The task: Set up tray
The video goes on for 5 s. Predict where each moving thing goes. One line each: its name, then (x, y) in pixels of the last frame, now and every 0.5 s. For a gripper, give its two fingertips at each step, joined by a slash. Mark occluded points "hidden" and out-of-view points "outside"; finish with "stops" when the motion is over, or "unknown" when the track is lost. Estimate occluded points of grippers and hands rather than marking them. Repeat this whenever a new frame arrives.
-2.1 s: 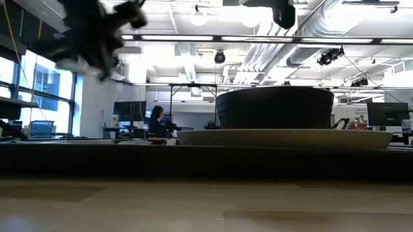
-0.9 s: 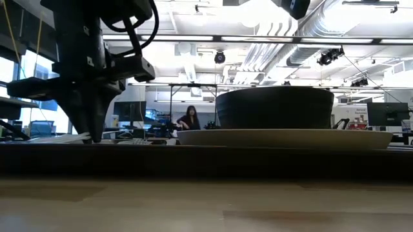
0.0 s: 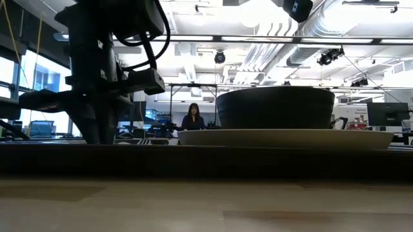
robot's left gripper: (97, 157)/(106, 156) (99, 148)/(105, 148) (91, 149)/(98, 148) (92, 148)/(105, 147) (94, 148)/(98, 147) (89, 148)/(101, 147) (90, 148)/(100, 147) (83, 148)/(95, 147) (75, 149)/(103, 147) (94, 130)/(113, 127) (125, 76)/(137, 69)
robot's right gripper: outside outside outside outside outside outside outside outside outside outside outside/(272, 3)

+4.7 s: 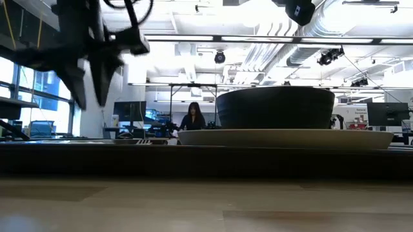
robot's left gripper: (85, 113)/(104, 110) (155, 40)/(162, 30) outside outside (126, 6)/(126, 6) (115, 40)/(115, 39) (117, 65)/(117, 63) (111, 64)/(111, 62) (109, 79)/(108, 72) stops
robot's right gripper: outside/(274, 1) outside outside outside (287, 12)/(287, 12) (304, 27)/(304, 27) (307, 25)/(307, 25) (307, 19)/(307, 19) (306, 30)/(306, 30) (308, 45)/(308, 45) (308, 68)/(308, 68)

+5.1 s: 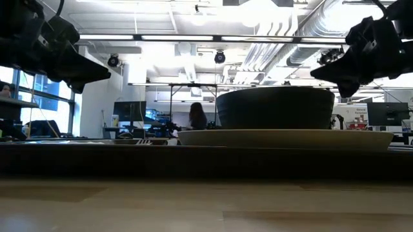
robot's right gripper: (309, 75)/(309, 75) (310, 80)/(310, 80) (311, 81)/(311, 81) (318, 77)/(318, 77) (321, 59)/(321, 59) stops

